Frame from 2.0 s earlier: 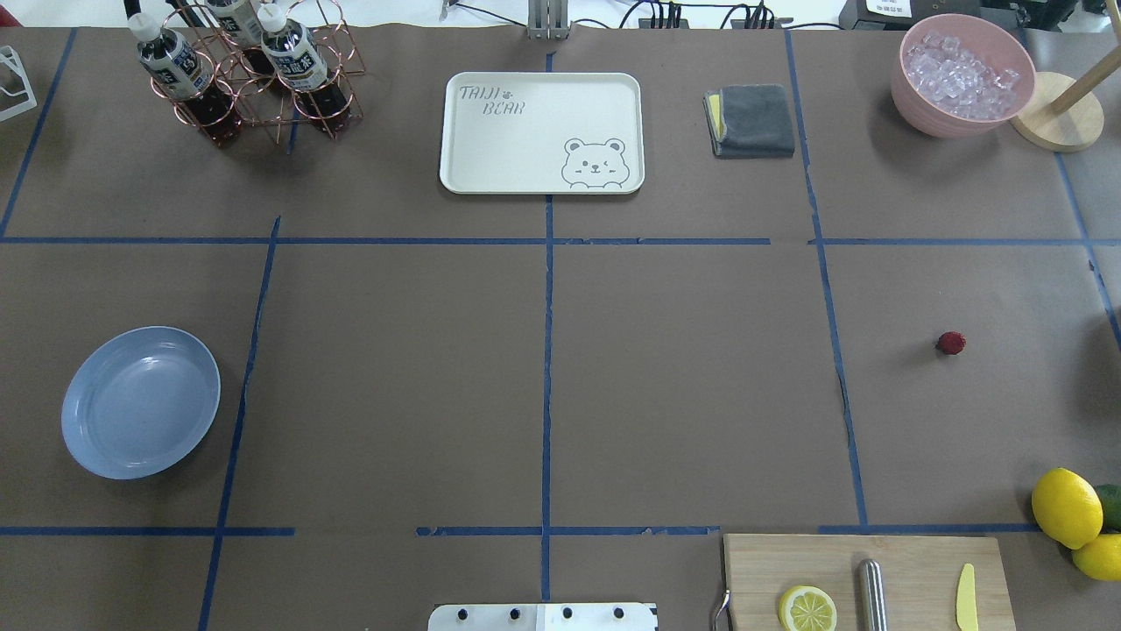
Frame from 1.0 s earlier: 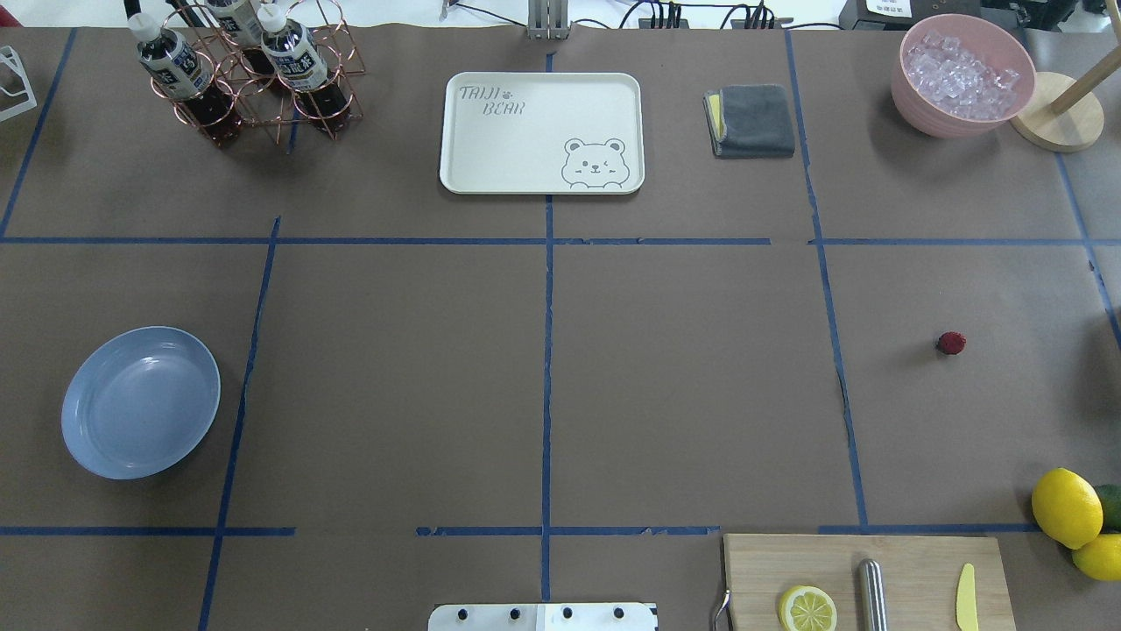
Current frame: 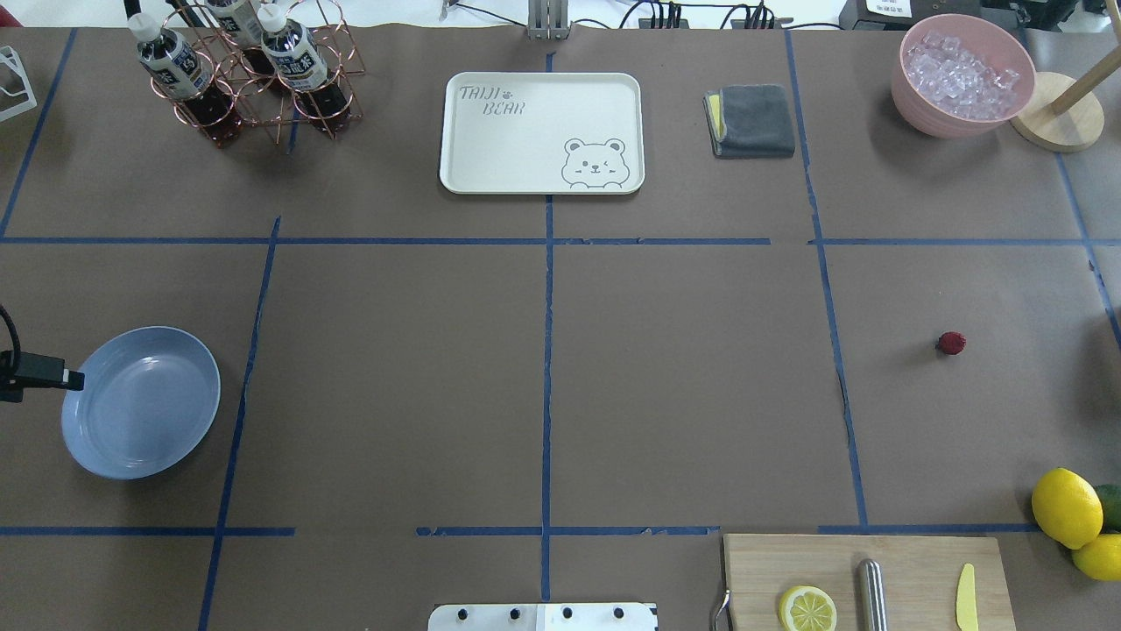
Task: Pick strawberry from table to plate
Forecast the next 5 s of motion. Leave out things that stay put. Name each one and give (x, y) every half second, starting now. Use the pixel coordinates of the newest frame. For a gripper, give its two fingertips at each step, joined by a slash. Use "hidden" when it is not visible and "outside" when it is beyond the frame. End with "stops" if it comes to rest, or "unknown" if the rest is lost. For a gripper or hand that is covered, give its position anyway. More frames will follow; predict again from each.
blue plate: (140, 401) (140, 401) (140, 401) (143, 400) (157, 389) (172, 378) (281, 292) (439, 276) (524, 328) (545, 357) (546, 365)
robot's left gripper: (20, 391)/(77, 381) (47, 395)/(98, 386) (56, 401)/(98, 393) (69, 401)/(90, 397) (81, 397)/(83, 396) (96, 385)/(98, 385) (209, 311)/(211, 310) (362, 297)/(364, 295) (457, 356)/(459, 354) (476, 383)/(479, 382) (459, 387)/(488, 373)
robot's right gripper: outside outside outside outside outside outside outside outside (1041, 223)/(1105, 233) (992, 240)/(1057, 252) (971, 254)/(1037, 263)

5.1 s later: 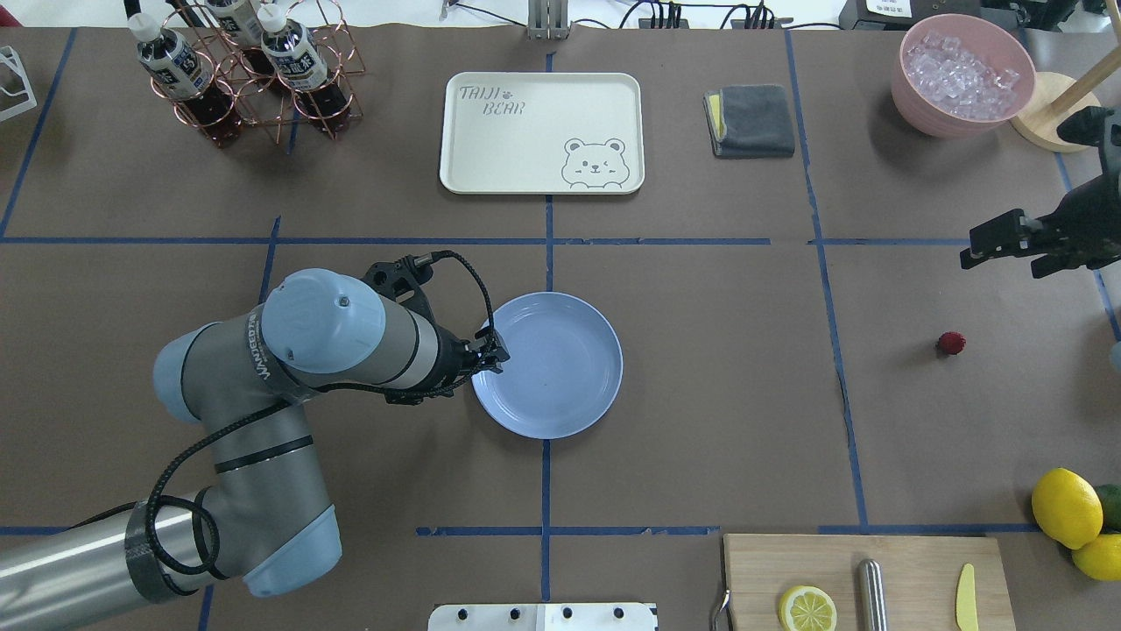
red strawberry: (949, 344) (949, 344) (949, 344) (949, 344) (949, 336) (926, 306) (785, 284) (622, 323) (561, 350) hidden (541, 356)
robot's left gripper: (454, 385)/(492, 368) (423, 356)/(483, 327) (390, 340)/(451, 312) (381, 334)/(443, 308) (378, 331)/(440, 304) (349, 315)/(412, 291) (228, 265)/(297, 254) (89, 227)/(163, 231) (26, 211)/(103, 222) outside/(75, 212) outside/(74, 213)
robot's right gripper: (963, 262)/(1030, 271) (936, 319)/(1000, 320) (928, 336)/(989, 334) (929, 342)/(983, 341) (940, 343)/(962, 342) (925, 306)/(947, 306) (764, 275)/(788, 277) (598, 323)/(622, 327) (541, 351)/(564, 354) (529, 356)/(552, 358) (514, 349)/(564, 354)

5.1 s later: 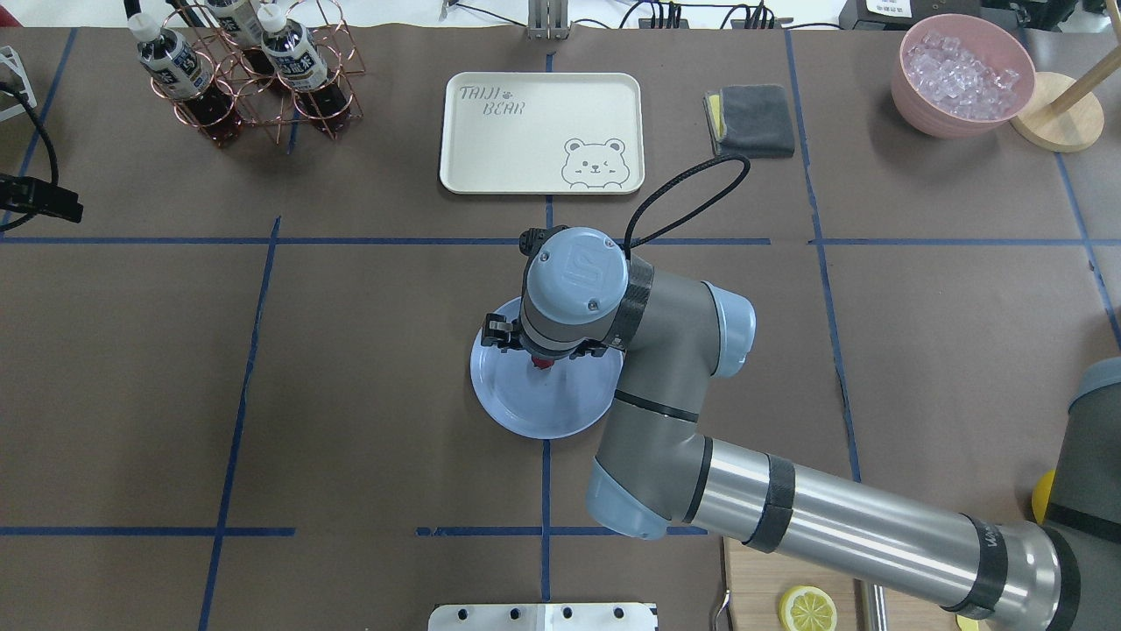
robot's left gripper: outside/(74, 213) outside/(62, 214) outside outside outside outside stops
robot's right gripper: (508, 346)/(567, 352) (532, 303)/(605, 312) (707, 240)/(785, 232) (908, 201)/(981, 185) (1084, 193)/outside outside outside outside outside outside outside

